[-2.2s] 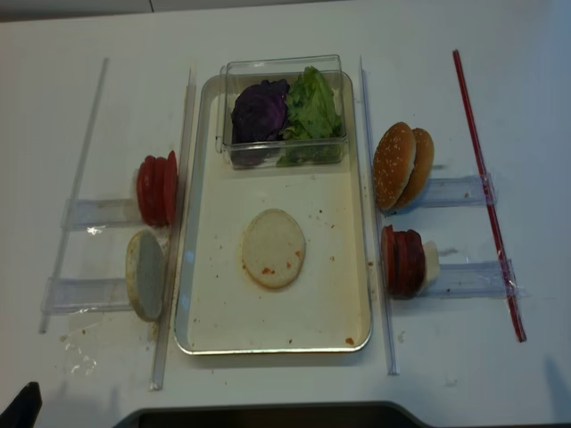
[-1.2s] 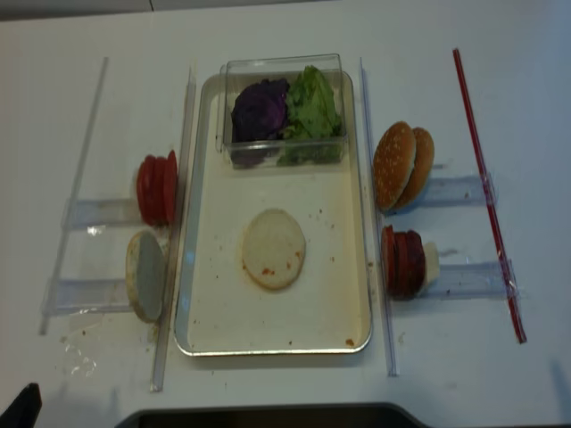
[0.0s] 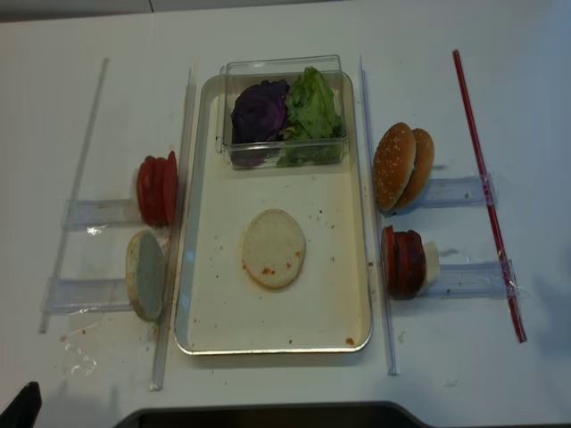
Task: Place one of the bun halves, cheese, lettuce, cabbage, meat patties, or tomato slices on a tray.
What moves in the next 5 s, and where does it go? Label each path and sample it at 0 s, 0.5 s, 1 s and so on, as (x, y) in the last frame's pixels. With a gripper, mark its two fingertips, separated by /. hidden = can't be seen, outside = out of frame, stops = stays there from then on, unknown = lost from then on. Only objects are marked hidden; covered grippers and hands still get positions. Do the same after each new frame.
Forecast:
right gripper: outside outside outside outside outside outside outside (302, 44)/(336, 28) (298, 71)/(331, 54) (298, 92)/(329, 74) (300, 104)/(329, 85)

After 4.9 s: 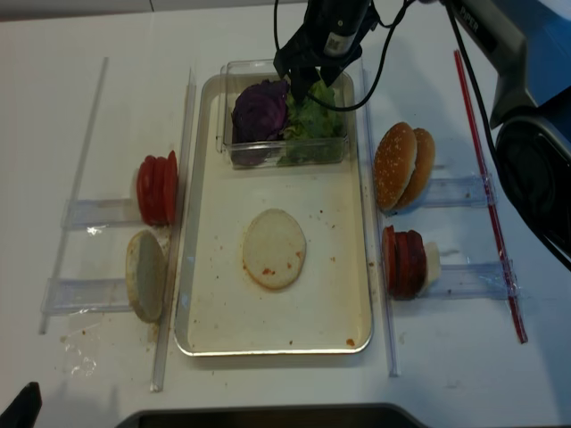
large green lettuce leaf: (313, 109) (313, 109) (314, 110) (314, 110) (316, 111) (318, 112) (319, 111) (318, 104) (318, 87) (319, 69) (322, 72)
right gripper: (299, 104)/(328, 86) (303, 103)/(333, 85) (299, 111)/(331, 92) (296, 120)/(330, 98) (298, 123)/(330, 103) (305, 122)/(332, 106) (313, 119)/(323, 112) (313, 97)/(320, 93) (315, 72)/(322, 68) (317, 47)/(324, 43) (321, 48)/(329, 44)

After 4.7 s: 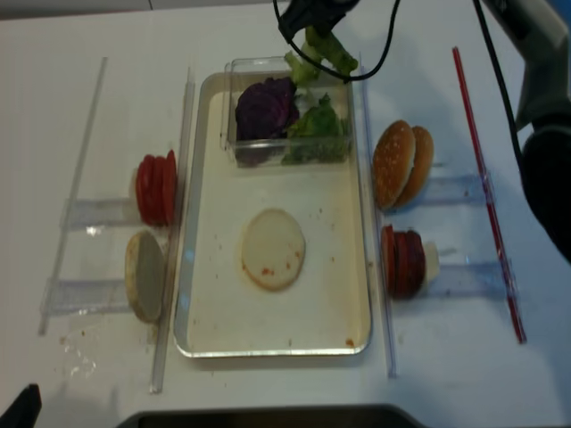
large green lettuce leaf: (319, 61) (324, 81) (330, 102) (317, 172) (293, 202) (280, 220) (277, 231) (274, 240) (270, 243) (266, 246) (263, 248)
right gripper: (319, 37)/(326, 32) (324, 57)/(331, 53) (329, 78)/(336, 74) (310, 150)/(318, 145) (287, 180)/(295, 176) (273, 203)/(281, 198) (268, 220)/(276, 215) (264, 227)/(274, 221) (260, 208)/(276, 196) (256, 188)/(278, 172) (271, 162)/(300, 143)

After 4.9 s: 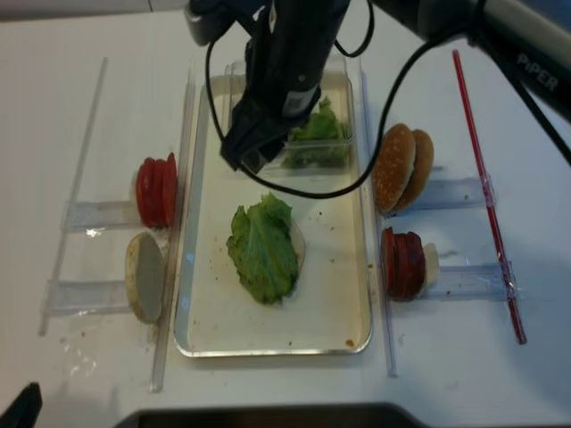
left gripper: (30, 383)/(37, 383) (30, 384)/(37, 384) (30, 384)/(37, 384) (30, 384)/(37, 384) (30, 383)/(37, 383) (30, 384)/(37, 384) (29, 384)/(37, 384) (29, 383)/(37, 383) (27, 380)/(34, 380) (19, 372)/(27, 372) (30, 378)/(38, 378)
right gripper: (252, 173)/(279, 153) (331, 128)/(365, 111) (409, 82)/(450, 69) (487, 37)/(535, 27) (539, 92)/(569, 82) outside outside outside outside outside outside

